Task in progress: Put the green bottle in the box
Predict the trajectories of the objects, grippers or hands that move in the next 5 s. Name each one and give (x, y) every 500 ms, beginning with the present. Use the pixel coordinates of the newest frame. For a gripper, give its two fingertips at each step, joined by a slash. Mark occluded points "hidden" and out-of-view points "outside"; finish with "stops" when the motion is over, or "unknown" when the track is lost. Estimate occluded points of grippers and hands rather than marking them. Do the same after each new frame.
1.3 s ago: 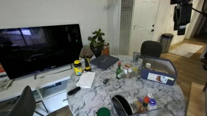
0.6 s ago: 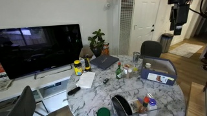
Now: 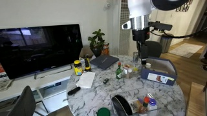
green glass bottle: (119, 72) (119, 72) (119, 72) (119, 72) (119, 72) (119, 72) (119, 72) (119, 72) (118, 69) (125, 62) (137, 59)
gripper: (140, 56)/(144, 63) (129, 57)/(130, 64) (107, 66)/(105, 73) (107, 69)/(103, 75) (121, 58)/(117, 63) (123, 60)/(117, 64) (124, 61)/(118, 65) (121, 65)/(118, 66) (120, 64)/(118, 65) (125, 51)/(123, 52) (144, 49)/(142, 50)

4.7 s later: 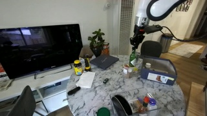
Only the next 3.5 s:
green glass bottle: (133, 59) (141, 60) (151, 55) (157, 52) (153, 52) (152, 57) (149, 60) (148, 62)
gripper: (136, 49)/(133, 50) (145, 50)/(142, 50) (161, 44)/(158, 45) (162, 45)/(158, 45) (156, 46)/(153, 46) (156, 52)/(153, 52) (153, 55)/(150, 54) (152, 56)/(148, 55)

